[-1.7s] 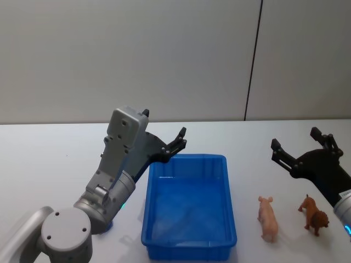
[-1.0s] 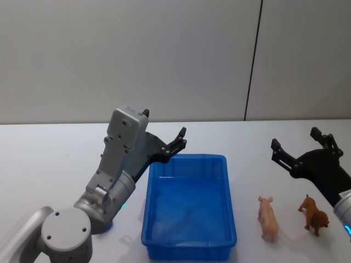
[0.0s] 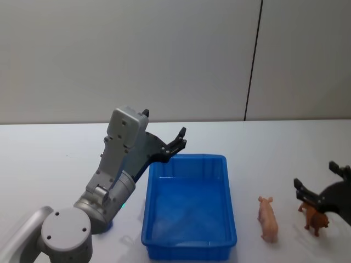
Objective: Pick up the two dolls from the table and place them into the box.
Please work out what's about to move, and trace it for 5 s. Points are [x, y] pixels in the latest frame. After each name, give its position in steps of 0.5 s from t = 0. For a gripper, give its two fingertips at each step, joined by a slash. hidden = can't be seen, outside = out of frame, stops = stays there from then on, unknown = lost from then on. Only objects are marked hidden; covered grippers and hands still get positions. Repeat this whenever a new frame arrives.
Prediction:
brown toy lion: [314, 215] [314, 215] [314, 215] [315, 213] [316, 203] [296, 176] [254, 173] [207, 175] [200, 224] stops
robot's right gripper: [296, 183]/[329, 167] [304, 212]/[336, 196] [303, 228]/[333, 213] [308, 222]/[325, 214] [309, 210]/[323, 204] [292, 185]/[306, 178] [251, 172]/[265, 162] [204, 185]/[216, 172] [189, 195]/[213, 168] [218, 190]/[245, 165] [248, 204]/[275, 181]

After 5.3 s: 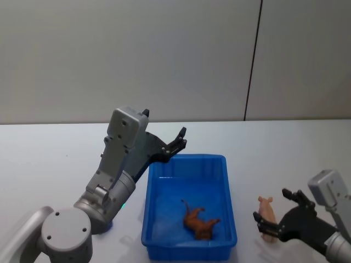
brown toy lion: [200, 224] [200, 224] [200, 224] [200, 224] [200, 224] [200, 224] [197, 224] [186, 231] stops
pink toy pig: [268, 219] [268, 219] [266, 217] [264, 214] [262, 188] [238, 159] [206, 196] [200, 201] stops
robot's left gripper: [147, 111]/[182, 128] [147, 111]/[182, 128] [147, 111]/[182, 128] [147, 111]/[182, 128] [147, 111]/[182, 128] [147, 111]/[182, 128] [147, 111]/[182, 128] [147, 111]/[182, 128] [147, 111]/[182, 128] [134, 121]/[170, 137] [100, 162]/[137, 175]
robot's right gripper: [256, 216]/[283, 194] [253, 235]/[278, 212] [253, 238]/[277, 218] [262, 229]/[274, 220] [260, 202]/[271, 195] [240, 171]/[251, 162] [204, 178]/[219, 165] [207, 179]/[234, 155] [242, 175]/[270, 152] [258, 175]/[287, 153] [263, 175]/[292, 153]

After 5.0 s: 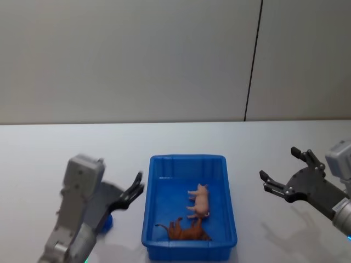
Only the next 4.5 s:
round blue toy: [102, 221] [102, 221] [102, 221] [102, 221] [100, 219] [100, 209] [117, 180] [152, 145] [174, 163] [177, 209]
robot's left gripper: [100, 162]/[137, 175] [81, 196]/[118, 206] [81, 205]/[115, 216] [82, 211]/[112, 223] [85, 210]/[110, 221] [92, 204]/[108, 212] [111, 168]/[125, 176] [151, 134]/[163, 142] [171, 116]/[194, 131] [165, 104]/[196, 123]

